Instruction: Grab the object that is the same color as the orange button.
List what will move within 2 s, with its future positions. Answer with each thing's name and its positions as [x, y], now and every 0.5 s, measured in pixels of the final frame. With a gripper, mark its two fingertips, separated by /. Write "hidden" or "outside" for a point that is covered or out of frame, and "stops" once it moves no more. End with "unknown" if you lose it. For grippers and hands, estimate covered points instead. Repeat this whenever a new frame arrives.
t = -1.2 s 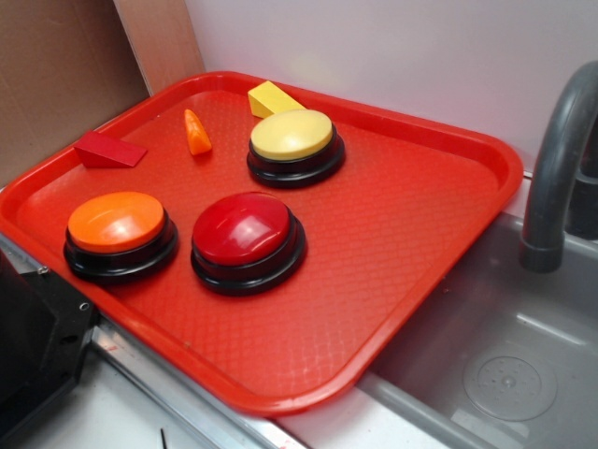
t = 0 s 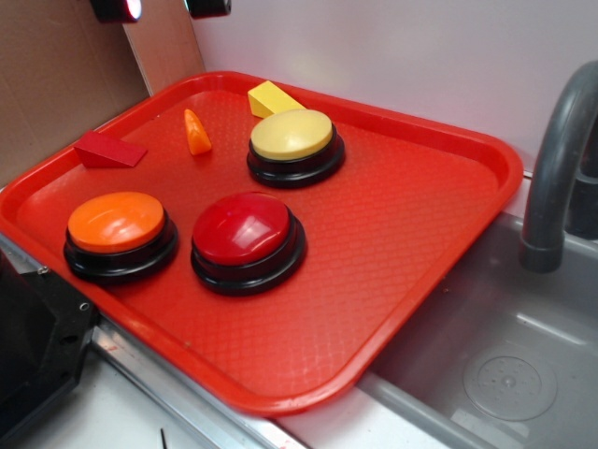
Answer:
orange toy fruit slice: [196, 134] [196, 134] [196, 134] [196, 134] [187, 114]
robot's right gripper: [131, 20]/[204, 13] [148, 87]/[213, 77] [167, 140]/[228, 124] [182, 157]/[241, 142] [191, 145]/[222, 137]

